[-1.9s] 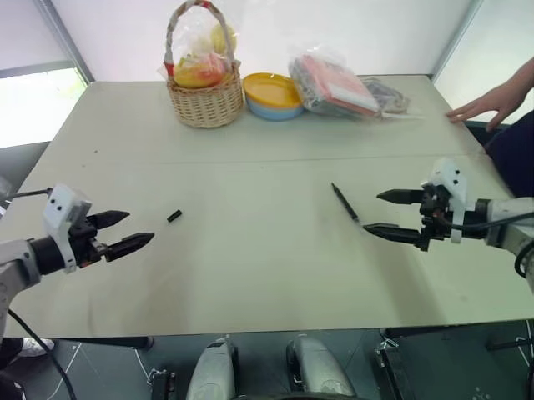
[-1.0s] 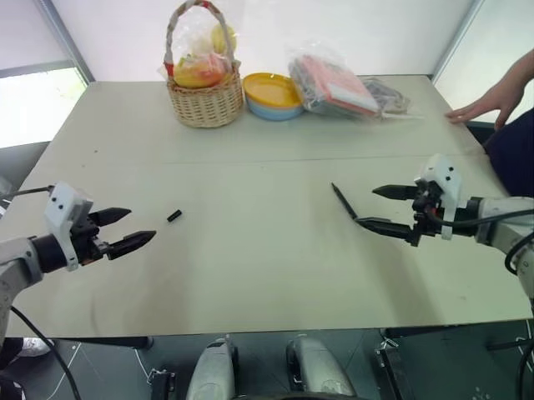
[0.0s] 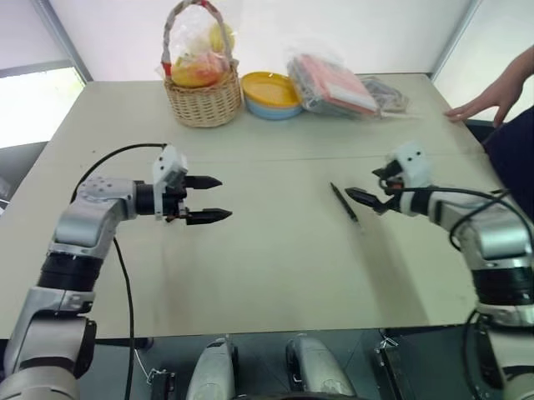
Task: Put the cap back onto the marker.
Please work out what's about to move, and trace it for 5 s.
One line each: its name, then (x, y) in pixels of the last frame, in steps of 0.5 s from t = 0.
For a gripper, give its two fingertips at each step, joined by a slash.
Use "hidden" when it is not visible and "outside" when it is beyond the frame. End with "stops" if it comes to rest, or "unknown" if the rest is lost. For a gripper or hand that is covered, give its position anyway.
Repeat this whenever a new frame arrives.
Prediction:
black marker: (346, 204) (346, 204) (345, 204) (343, 196) (339, 167) (308, 171) (291, 174) (296, 174) (299, 174) (307, 173) (316, 171)
black marker cap: (173, 217) hidden hidden hidden (171, 217) (171, 217) (171, 217) (170, 218) (169, 218) (172, 195) (175, 172)
left gripper: (223, 183)/(233, 213) (230, 184)/(240, 214) (228, 187)/(238, 217) (222, 185)/(234, 213) (187, 179)/(208, 202) (168, 195)/(191, 214) (159, 203)/(183, 219) (160, 203)/(183, 221) (159, 203)/(183, 223) (169, 186)/(183, 198) (179, 169)/(183, 174)
right gripper: (371, 172)/(345, 190) (347, 177)/(330, 197) (345, 189)/(330, 204) (345, 193)/(340, 196) (340, 167)/(336, 170) (311, 171)/(307, 175) (294, 173)/(290, 177) (297, 173)/(294, 177) (300, 173)/(296, 177) (308, 172)/(305, 176) (317, 170)/(314, 174)

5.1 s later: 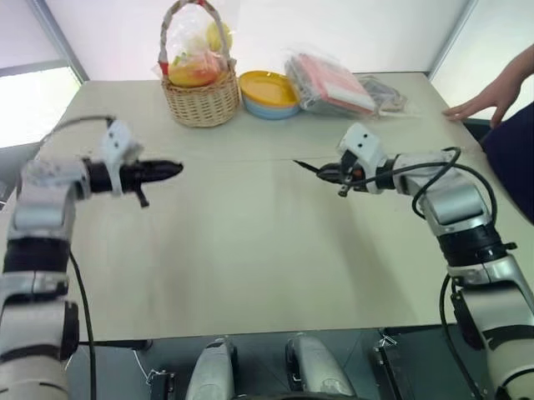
black marker: (318, 171) (306, 174) (287, 176) (283, 177) (282, 179) (283, 183) (279, 183) (274, 181) (271, 187) (270, 185) (288, 174)
black marker cap: (175, 168) (215, 172) (238, 173) (245, 179) (245, 180) (253, 183) (253, 182) (249, 178) (247, 185) (249, 183) hidden
left gripper: (181, 166)/(183, 169) (221, 171)/(223, 175) (244, 173)/(245, 177) (251, 178)/(252, 182) (252, 179)/(253, 183) (259, 182)/(260, 186) (260, 181)/(260, 185) (256, 177)/(256, 181) (253, 184)/(254, 188) (260, 181)/(261, 200) (264, 175)/(264, 209)
right gripper: (319, 170)/(316, 174) (309, 173)/(306, 177) (290, 174)/(287, 178) (285, 176)/(283, 180) (285, 177)/(282, 182) (285, 181)/(283, 186) (282, 181)/(280, 186) (277, 178)/(275, 183) (274, 185)/(272, 190) (274, 183)/(272, 188) (292, 174)/(289, 178)

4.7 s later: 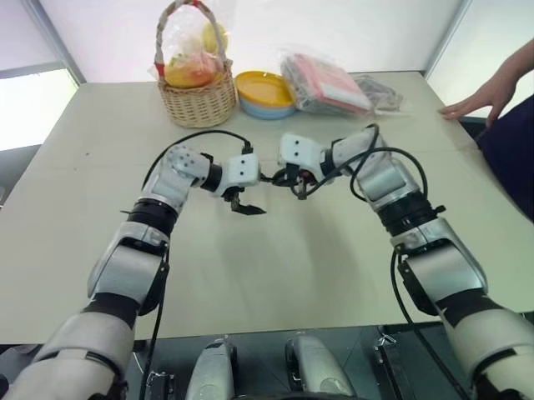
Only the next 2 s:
black marker: (270, 180) (301, 171) (325, 171) (338, 184) (351, 198)
black marker cap: hidden hidden (310, 158) (326, 170) (343, 182)
left gripper: (269, 178)/(267, 212) (260, 172)/(261, 207) (254, 170)/(259, 205) (252, 174)/(260, 207) (249, 177)/(262, 208)
right gripper: (274, 178)/(271, 182) (304, 171)/(301, 175) (327, 167)/(321, 175) (339, 170)/(325, 186) (350, 173)/(329, 198)

